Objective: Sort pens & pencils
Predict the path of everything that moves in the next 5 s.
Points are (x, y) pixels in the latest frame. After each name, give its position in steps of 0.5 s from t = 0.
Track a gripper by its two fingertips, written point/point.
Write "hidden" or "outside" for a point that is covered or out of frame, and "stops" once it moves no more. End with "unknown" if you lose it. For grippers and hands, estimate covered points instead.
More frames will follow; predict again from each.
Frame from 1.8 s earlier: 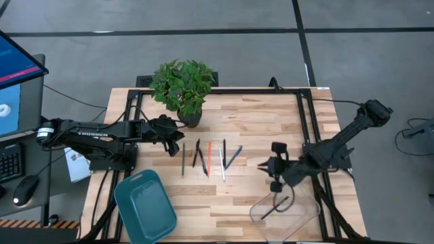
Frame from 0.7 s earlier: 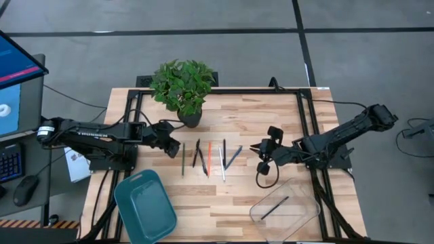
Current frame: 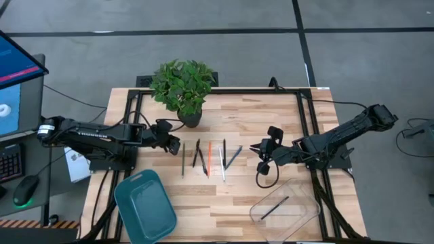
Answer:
robot's left gripper: (178, 138)/(179, 139) (178, 146)/(179, 147) (181, 149)/(183, 150) (183, 151)/(184, 152) (182, 151)/(184, 152) (184, 152)/(185, 153) (183, 155)/(184, 155) (186, 154)/(187, 155) (187, 156)/(189, 157) stops

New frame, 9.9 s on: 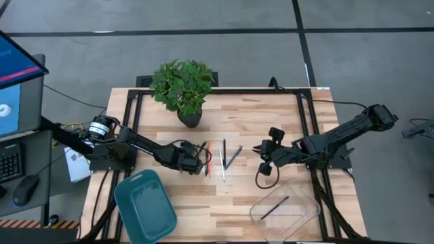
green pencil: (190, 159) (189, 156) (189, 152) (190, 151) (188, 147) (178, 143) (170, 148) (169, 155) (171, 157) (177, 149) (183, 150)
robot's left gripper: (190, 157)/(190, 157) (190, 155)/(190, 155) (190, 151)/(190, 151) (190, 152)/(191, 152) (187, 148)/(187, 148) (177, 141)/(177, 141) (168, 147)/(168, 147) (167, 159)/(167, 159) (171, 157)/(171, 157) (177, 146)/(177, 146) (183, 151)/(183, 151)
robot's right gripper: (253, 150)/(254, 147) (253, 150)/(254, 147) (253, 150)/(254, 147) (253, 150)/(254, 147) (253, 150)/(254, 147) (253, 149)/(254, 147) (249, 147)/(250, 145) (247, 144)/(248, 142) (247, 144)/(248, 142) (245, 137)/(246, 134) (245, 137)/(246, 135)

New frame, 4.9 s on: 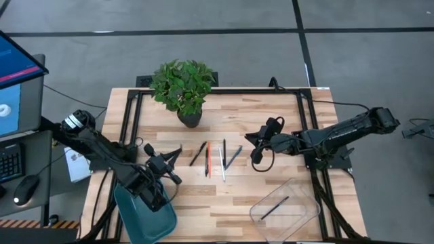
green pencil: (181, 149) (192, 155) (203, 161) (205, 164) (208, 164) (213, 164) stops
robot's left gripper: (181, 149)/(181, 149) (198, 150)/(198, 150) (206, 160)/(206, 160) (205, 165)/(205, 165) (207, 164)/(207, 164) (213, 165)/(213, 165) stops
robot's right gripper: (245, 137)/(246, 134) (245, 137)/(246, 135) (244, 144)/(245, 141) (228, 155)/(229, 152) (228, 159)/(228, 156) (228, 158)/(228, 155) (227, 160)/(228, 157) (227, 156)/(227, 153) (225, 159)/(226, 156) (224, 164)/(224, 161) (222, 166)/(222, 163)

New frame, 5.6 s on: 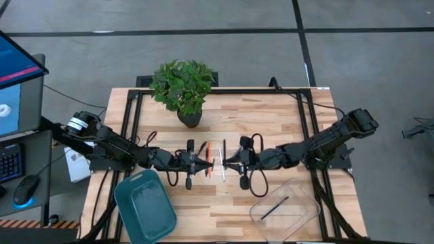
robot's right gripper: (222, 164)/(223, 161) (222, 175)/(221, 172) (226, 185)/(224, 181) (225, 184)/(221, 172) (221, 171)/(221, 158) (218, 163)/(219, 150) (218, 164)/(218, 151) (217, 161)/(217, 148) (217, 161)/(217, 148) (207, 162)/(207, 149) (210, 163)/(210, 150)

